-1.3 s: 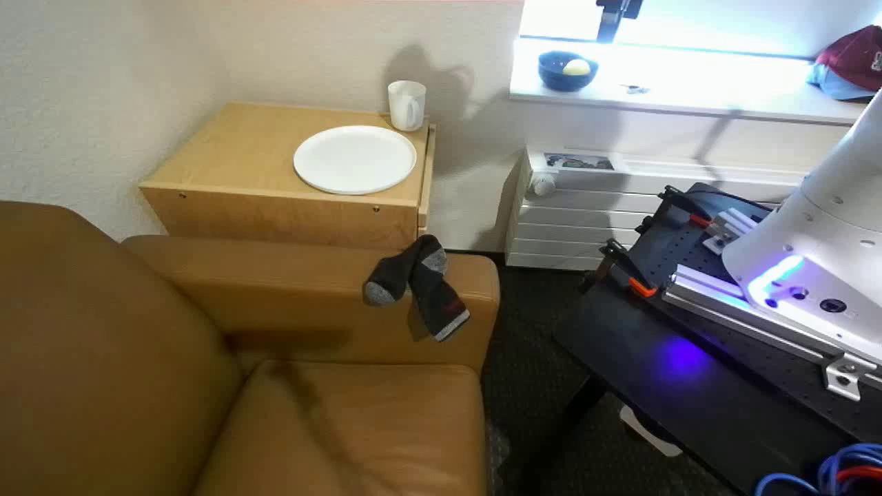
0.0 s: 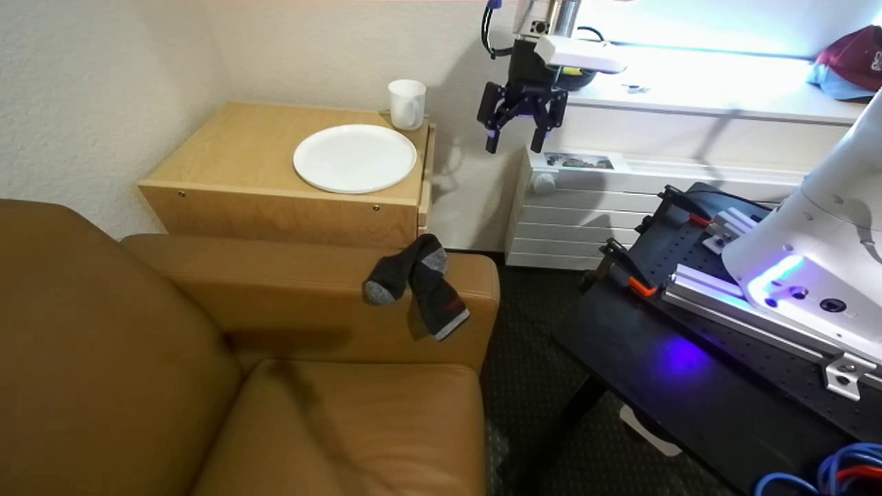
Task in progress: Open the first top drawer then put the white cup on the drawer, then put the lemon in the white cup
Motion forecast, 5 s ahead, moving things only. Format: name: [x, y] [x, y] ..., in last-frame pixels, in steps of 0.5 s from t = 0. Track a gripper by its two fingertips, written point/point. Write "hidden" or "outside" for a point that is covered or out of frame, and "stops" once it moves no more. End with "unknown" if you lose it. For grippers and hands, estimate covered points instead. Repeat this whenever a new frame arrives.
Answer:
gripper: [533, 150]/[493, 151] [517, 145]/[475, 139] [500, 135]/[465, 121] [495, 145]/[460, 130] [480, 161]/[447, 147] [465, 170]/[435, 156] [457, 169]/[428, 153] [456, 171]/[427, 156] [459, 163]/[428, 155] [460, 162]/[429, 155] [467, 165]/[436, 156]

